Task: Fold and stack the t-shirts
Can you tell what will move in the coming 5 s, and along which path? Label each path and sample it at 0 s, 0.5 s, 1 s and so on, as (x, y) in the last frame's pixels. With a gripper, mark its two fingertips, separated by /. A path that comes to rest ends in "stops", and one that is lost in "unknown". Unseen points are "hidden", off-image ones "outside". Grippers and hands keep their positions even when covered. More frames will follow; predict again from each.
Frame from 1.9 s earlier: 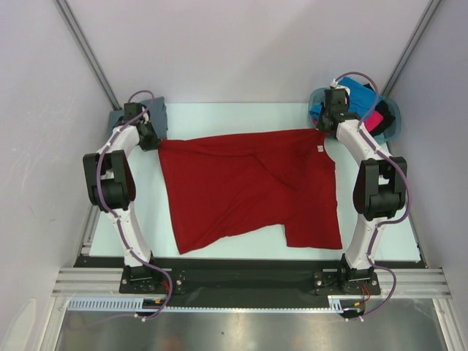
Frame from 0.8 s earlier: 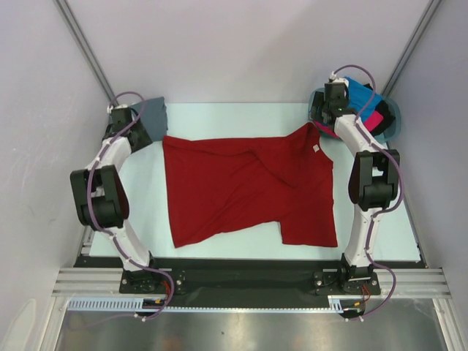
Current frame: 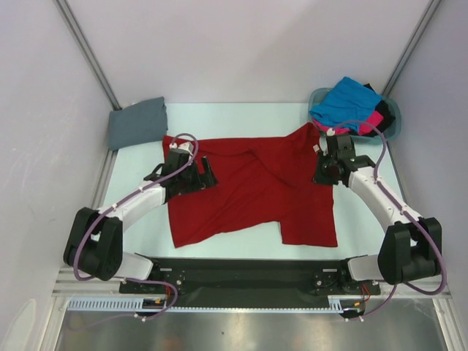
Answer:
red t-shirt: (248, 186) (248, 186) (248, 187) (247, 188) (245, 197) (244, 198) (244, 198) (244, 198) (243, 198) (242, 199) (240, 200)
robot's left gripper: (196, 188)/(217, 182) (193, 195)/(215, 190) (182, 195)/(205, 192) (172, 193)/(195, 191) (154, 191)/(176, 189) (163, 182)/(187, 179) (179, 201)/(204, 199) (183, 220)/(207, 214) (184, 224)/(208, 219) (179, 231)/(204, 226) (161, 244)/(187, 243)
robot's right gripper: (313, 181)/(314, 181) (298, 196)/(302, 196) (302, 206)/(304, 206) (302, 214)/(302, 214) (297, 242)/(297, 242) (290, 193)/(300, 194) (279, 207)/(285, 207) (282, 204)/(288, 204) stops

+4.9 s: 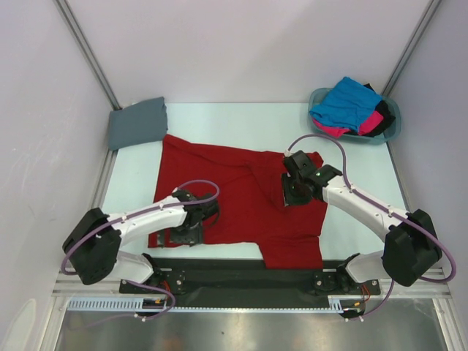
robot's left gripper: (162, 245)/(188, 244) (185, 191)/(211, 188) (180, 160)/(201, 152) (184, 141)/(200, 130) (186, 152)/(197, 140) (191, 145)/(192, 145) (193, 146)/(193, 146) (192, 155)/(192, 155) (176, 161)/(176, 161) (169, 172)/(177, 162) (179, 149)/(189, 135)
robot's right gripper: (285, 204)/(291, 203) (279, 183)/(289, 183) (238, 144)/(248, 143) (242, 149)/(251, 147) (250, 142)/(260, 140) stops

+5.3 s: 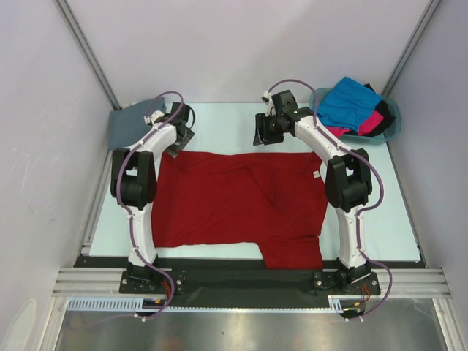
robot's left gripper: (175, 154)/(185, 141) (172, 155)/(183, 142) (186, 139)/(196, 125) (185, 143)/(196, 130) (175, 155)/(186, 143) (161, 162)/(174, 151) (164, 154)/(177, 141) (170, 157)/(182, 145) (159, 175)/(172, 164) (163, 154)/(174, 141) (160, 165)/(172, 154)

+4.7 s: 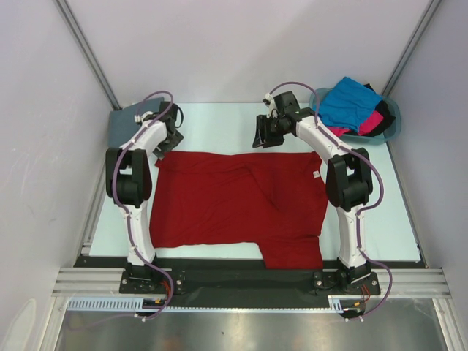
robot's left gripper: (162, 158)/(174, 146) (157, 173)/(169, 162) (148, 176)/(160, 165) (150, 169)/(157, 163) (157, 166)/(157, 165) (160, 163)/(160, 163) (153, 156)/(153, 155) (149, 172)/(164, 155) (182, 154)/(198, 140) (198, 158)/(216, 148) (196, 163)/(215, 154)
robot's right gripper: (254, 147)/(263, 147) (253, 147)/(262, 147) (253, 147)/(262, 147) (253, 148)/(262, 148) (253, 147)/(262, 147) (253, 148)/(262, 148) (253, 148)/(262, 148) (254, 148)/(263, 148) (261, 179)/(270, 177) (270, 175)/(282, 173) (269, 172)/(280, 171)

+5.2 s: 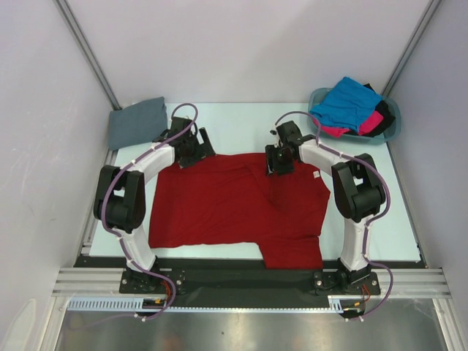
robot's right gripper: (267, 175)/(277, 174) (267, 176)/(273, 176) (269, 178)/(269, 178) (256, 181)/(256, 181) (256, 192)/(265, 190) (296, 172)/(309, 176) (288, 170)/(295, 176) (293, 175)/(296, 177) (295, 176)/(300, 180) stops

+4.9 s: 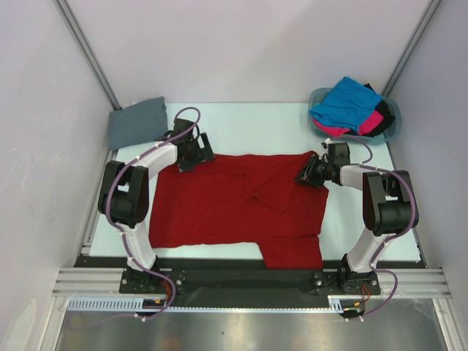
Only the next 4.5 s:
robot's left gripper: (194, 169)/(214, 160) (194, 169)/(214, 160) (194, 169)/(214, 160) (194, 169)/(214, 161) (194, 170)/(214, 161) (194, 169)/(214, 161) (194, 169)/(214, 161) (195, 170)/(215, 162) (195, 170)/(215, 162) (223, 173)/(241, 167)
robot's right gripper: (295, 179)/(298, 182) (292, 180)/(295, 181) (294, 179)/(294, 179) (303, 176)/(303, 176) (299, 178)/(301, 179) (300, 180)/(300, 180) (309, 175)/(309, 175) (309, 180)/(316, 182) (306, 171)/(319, 176) (289, 186)/(300, 190)

